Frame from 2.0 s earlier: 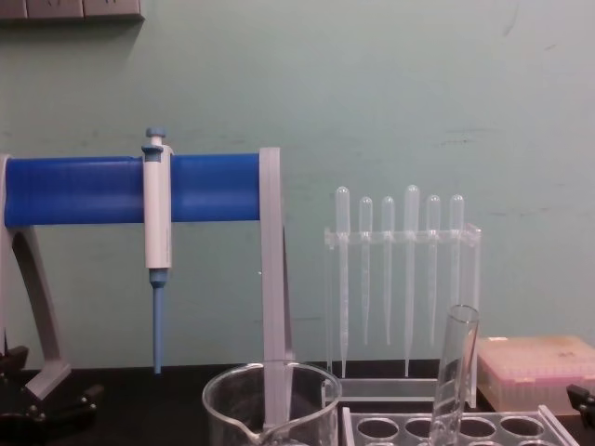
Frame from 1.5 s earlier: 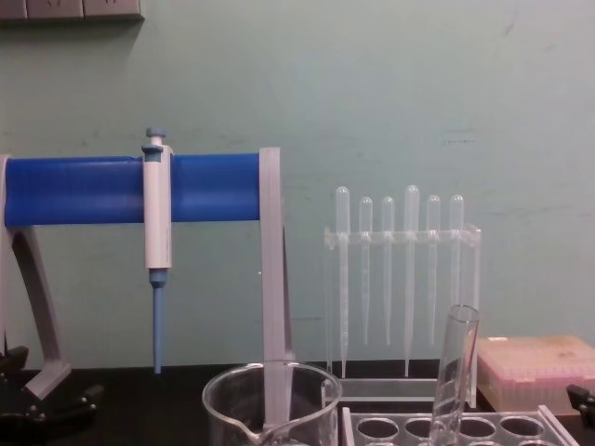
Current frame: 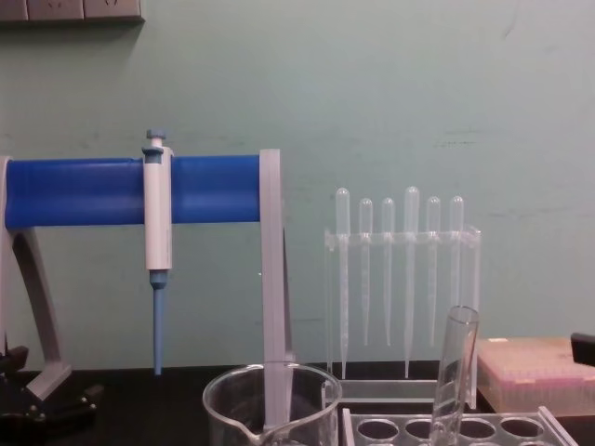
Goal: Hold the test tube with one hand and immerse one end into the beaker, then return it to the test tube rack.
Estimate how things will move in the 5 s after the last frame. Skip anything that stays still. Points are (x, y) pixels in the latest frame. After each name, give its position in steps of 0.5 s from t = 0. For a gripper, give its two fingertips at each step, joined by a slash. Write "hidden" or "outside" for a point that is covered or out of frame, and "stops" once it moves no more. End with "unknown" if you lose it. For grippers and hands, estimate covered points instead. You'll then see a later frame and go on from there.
glass test tube with liquid: (448, 413) (448, 413) (448, 413) (448, 413) (448, 413) (448, 413) (448, 413) (453, 410) (454, 410) (456, 363) (458, 314)
robot's right gripper: (580, 351)/outside (565, 397)/(574, 325) (503, 409)/(522, 343) (459, 389)/(491, 333) (431, 397)/(466, 340) (418, 404)/(455, 346) (423, 394)/(449, 353) (436, 379)/(446, 364) (436, 379)/(446, 365) (437, 320)/(446, 307) (441, 264)/(450, 255)

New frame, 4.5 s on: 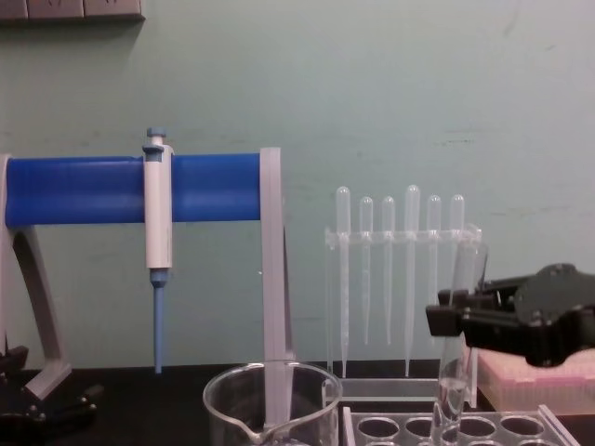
glass test tube with liquid: (456, 363) (458, 314) (461, 270) (461, 259) stops
robot's right gripper: (437, 320)/(446, 307) (441, 264)/(450, 255) (444, 216)/(452, 207) (445, 204)/(454, 195) stops

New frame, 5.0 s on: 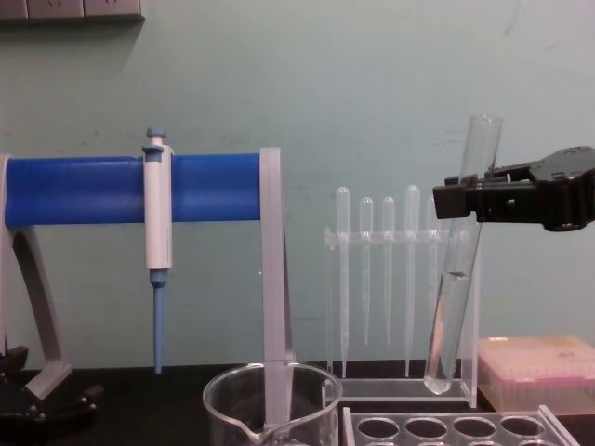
glass test tube with liquid: (461, 256) (461, 256) (461, 256) (461, 256) (461, 256) (461, 256) (461, 256) (461, 256) (461, 256) (455, 243) (427, 180)
robot's right gripper: (445, 205)/(454, 197) (445, 205)/(454, 197) (445, 205)/(454, 197) (445, 205)/(454, 197) (445, 205)/(454, 197) (445, 205)/(454, 197) (445, 205)/(454, 197) (445, 205)/(454, 197) (445, 205)/(454, 197) (445, 205)/(454, 197) (414, 129)/(423, 123)

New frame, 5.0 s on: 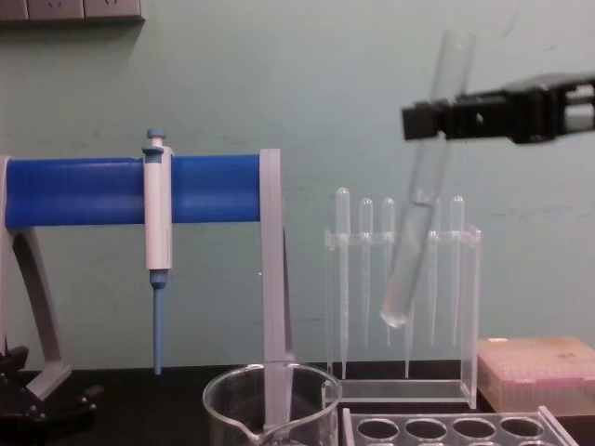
glass test tube with liquid: (427, 180) (326, 182) (294, 294) (278, 353) (287, 382) (288, 393) (288, 399) stops
robot's right gripper: (414, 129)/(423, 123) (309, 127)/(321, 122) (273, 239)/(286, 230) (257, 307)/(270, 296) (263, 339)/(276, 326) (265, 356)/(277, 343) (264, 367)/(277, 353) stops

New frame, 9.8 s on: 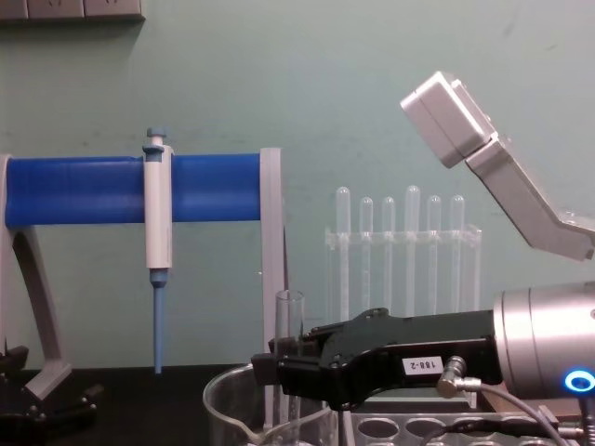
glass test tube with liquid: (288, 403) (288, 403) (288, 403) (288, 403) (282, 385) (279, 324) (317, 247) (408, 276) (461, 303) (457, 324) (454, 340)
robot's right gripper: (264, 369)/(276, 356) (264, 369)/(276, 356) (264, 369)/(276, 356) (264, 369)/(276, 356) (257, 360)/(269, 346) (251, 275)/(265, 263) (302, 195)/(314, 186) (404, 201)/(415, 192) (448, 258)/(458, 248) (438, 272)/(449, 261) (435, 292)/(446, 281)

